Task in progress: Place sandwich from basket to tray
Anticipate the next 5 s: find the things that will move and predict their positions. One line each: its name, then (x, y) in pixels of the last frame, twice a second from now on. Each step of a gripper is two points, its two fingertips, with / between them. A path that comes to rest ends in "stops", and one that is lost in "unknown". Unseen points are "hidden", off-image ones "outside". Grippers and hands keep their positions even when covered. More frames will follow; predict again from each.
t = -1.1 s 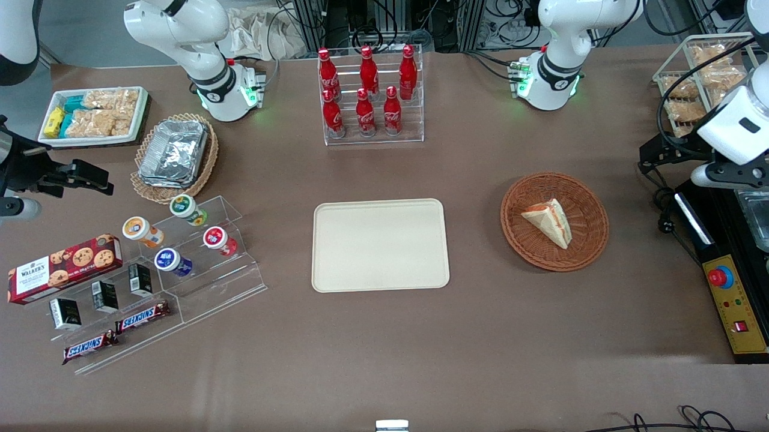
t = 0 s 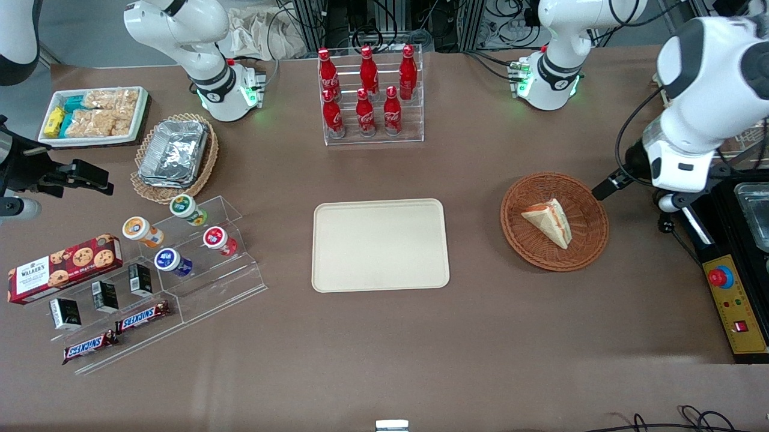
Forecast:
triangular wrapped sandwich: (549, 222) (549, 222) (549, 222) (549, 222) (553, 223) (587, 207) (524, 225) (455, 245) (426, 252) (421, 253) (418, 252)
gripper: (596, 198)/(626, 176) (570, 211)/(591, 186) (552, 227)/(568, 202) (544, 225)/(558, 204) (548, 221)/(554, 212) (580, 198)/(588, 194) (529, 192)/(539, 189) (445, 227)/(454, 225) (420, 242)/(428, 240) (414, 242)/(427, 240) (404, 243)/(435, 238)

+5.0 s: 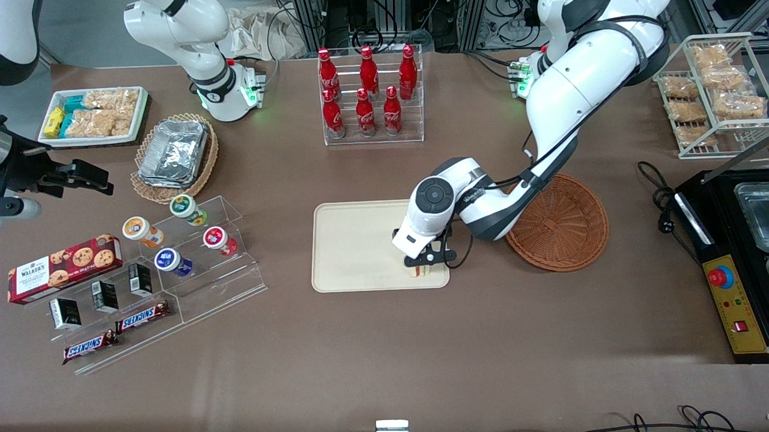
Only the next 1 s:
gripper: (404, 243)/(435, 238) (418, 247)/(452, 239) (478, 236)/(516, 218)

